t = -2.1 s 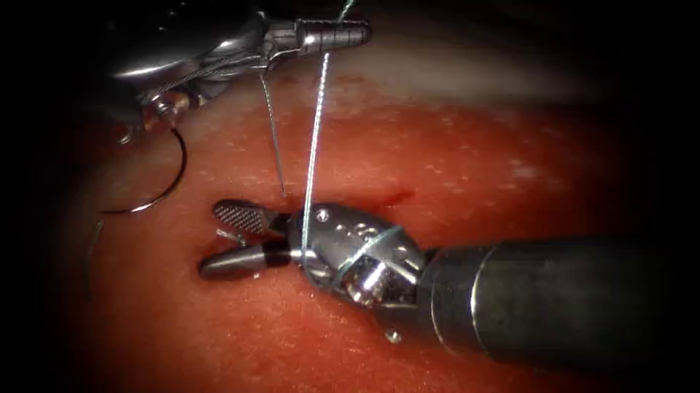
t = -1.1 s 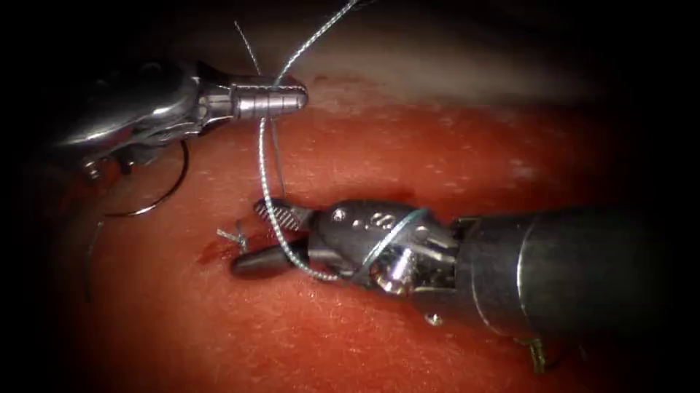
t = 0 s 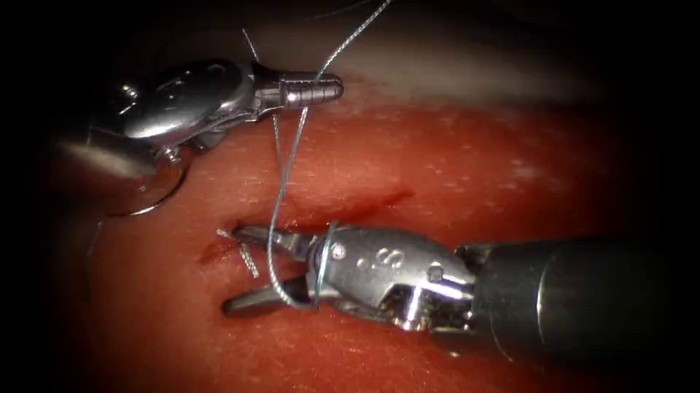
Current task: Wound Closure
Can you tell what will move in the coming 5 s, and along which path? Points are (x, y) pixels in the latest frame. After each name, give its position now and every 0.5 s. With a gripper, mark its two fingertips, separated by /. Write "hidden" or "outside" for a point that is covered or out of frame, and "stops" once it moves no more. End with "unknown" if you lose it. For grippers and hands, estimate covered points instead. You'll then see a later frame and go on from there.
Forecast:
blue-green suture thread: (293, 155) (307, 153) (313, 126) (306, 120) (318, 137) (313, 136) (294, 118) (293, 115) (270, 150) (265, 164) (272, 162)
curved suture needle: (171, 191) (171, 191) (171, 191) (171, 191) (174, 190) (176, 189) (176, 189) (176, 189) (184, 186) stops
left gripper: (340, 82)/(341, 92) (349, 91)/(350, 100) (329, 132)/(330, 142) (290, 167)/(292, 178) (298, 196)/(301, 207) (292, 192)/(294, 203) (271, 152)/(273, 163) (265, 135)/(267, 146) (240, 36)/(241, 46) outside outside
right gripper: (234, 231)/(223, 309) (233, 223)/(230, 298) (281, 154)/(277, 221) (293, 128)/(281, 186) (313, 120)/(290, 168) (306, 102)/(271, 142) (276, 70)/(230, 108) (247, 64)/(242, 72) (252, 109)/(245, 119) (270, 181)/(264, 191) (276, 213)/(270, 223)

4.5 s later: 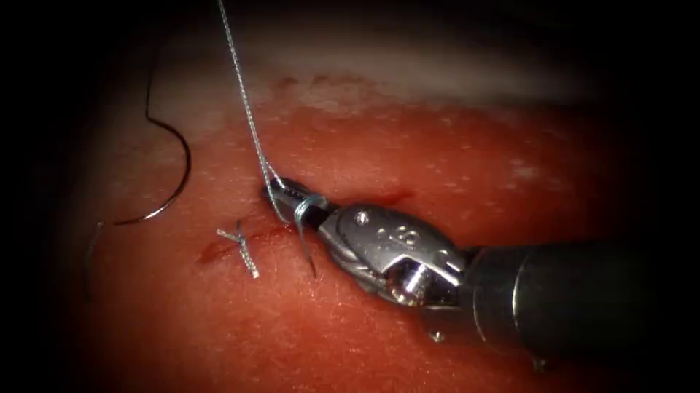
blue-green suture thread: (265, 164) (272, 162) (279, 160) (287, 158) (289, 158) (282, 169) (242, 178) (236, 180) (214, 160) (213, 152) (220, 149)
left gripper: outside outside outside outside outside outside outside outside (208, 76)/(211, 104) (207, 135)/(210, 160) (205, 207)/(209, 230)
right gripper: (270, 181)/(264, 191) (276, 213)/(270, 223) (283, 245)/(276, 255) (289, 276)/(282, 287) (281, 293)/(275, 303) (282, 323)/(267, 354) (293, 280)/(265, 349) (287, 242)/(264, 344) (202, 220)/(195, 251) (166, 179)/(162, 191) (146, 133)/(142, 144)

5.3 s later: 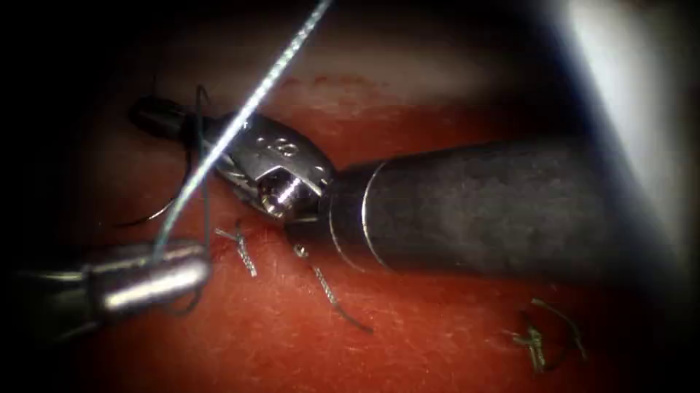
blue-green suture thread: (224, 147) (242, 156) (260, 164) (276, 167) (283, 164) (282, 169) (286, 179) (287, 183) (281, 174) (290, 169) (349, 202)
left gripper: (205, 251)/(209, 272) (202, 222)/(206, 239) (200, 193)/(204, 205) (230, 163)/(233, 172) (277, 142)/(279, 151) (284, 138)/(287, 147) (287, 143)/(289, 153) (282, 151)/(284, 161) (264, 182)/(267, 192) (243, 219)/(246, 230) outside
right gripper: (135, 105)/(130, 116) (168, 109)/(163, 121) (201, 112)/(197, 126) (240, 140)/(239, 157) (272, 185)/(290, 216) (285, 225)/(336, 275) (308, 287)/(369, 335) (304, 308)/(358, 350) (287, 297)/(319, 326) (279, 276)/(287, 289) (285, 237)/(293, 250)

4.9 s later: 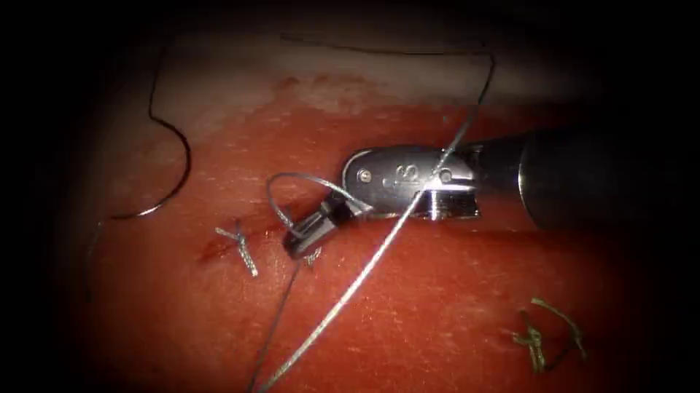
blue-green suture thread: (355, 199) (323, 213) (339, 202) (339, 201) (340, 200) (346, 204) (348, 209) (281, 188) (304, 191) (282, 186) (255, 170)
curved suture needle: (182, 182) (173, 171) (173, 171) (175, 170) (175, 170) (175, 170) (175, 170) (175, 170) (178, 172) (185, 174) (190, 176)
left gripper: outside outside outside outside outside outside outside (218, 353)/(225, 368) (337, 135)/(342, 156) (374, 55)/(377, 69) (381, 71)/(384, 84)
right gripper: (285, 242)/(293, 255) (282, 215)/(290, 227) (278, 205)/(285, 218) (270, 190)/(276, 203) (268, 182)/(271, 193) (279, 180)/(280, 198) (304, 142)/(297, 194) (286, 177)/(276, 237) (245, 222)/(236, 254) (209, 253)/(207, 265) (176, 249)/(174, 260)

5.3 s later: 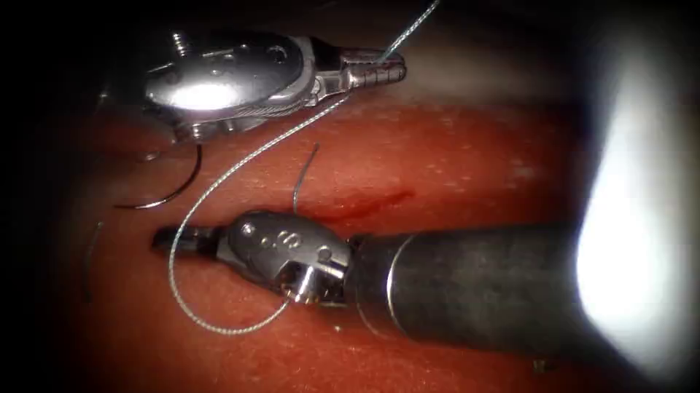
blue-green suture thread: (257, 164) (268, 158) (300, 158) (306, 164) (315, 175) (315, 171) (315, 167) (314, 160) (313, 153) (303, 154) (260, 188)
left gripper: (402, 60)/(405, 73) (396, 70)/(398, 82) (358, 94)/(360, 105) (292, 143)/(293, 154) (269, 193)/(270, 205) (265, 212)/(267, 225) (261, 231)/(264, 245) (255, 225)/(257, 238) (249, 218)/(251, 232) (228, 181)/(230, 194) (148, 22)/(150, 31)
right gripper: (155, 234)/(153, 245) (103, 247)/(101, 260) (97, 225)/(97, 305) (207, 203)/(205, 281) (284, 178)/(276, 237) (300, 177)/(281, 224) (315, 176)/(287, 212) (305, 173)/(287, 199) (295, 170)/(287, 186) (285, 171)/(285, 180) (270, 193)/(270, 203)

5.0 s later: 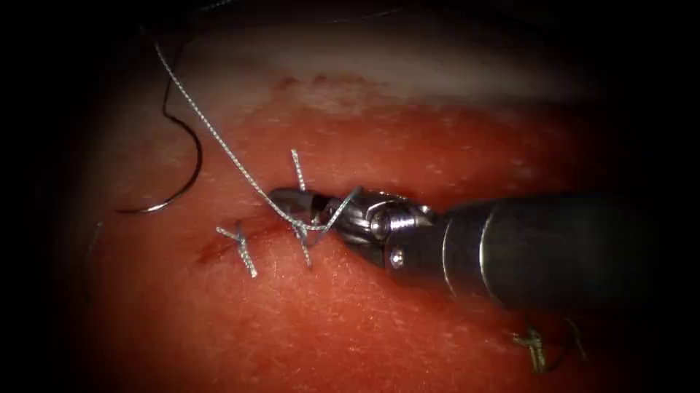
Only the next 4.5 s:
blue-green suture thread: (260, 188) (248, 180) (243, 178) (243, 176) (235, 177) (231, 178) (246, 171) (244, 154) (241, 148) (239, 147)
right gripper: (270, 193)/(270, 203) (287, 214)/(285, 224) (297, 225)/(295, 233) (303, 222)/(301, 232) (310, 227)/(307, 260) (304, 228)/(295, 296) (275, 206)/(255, 272) (270, 185)/(239, 247) (251, 166)/(220, 226) (222, 174)/(210, 201)

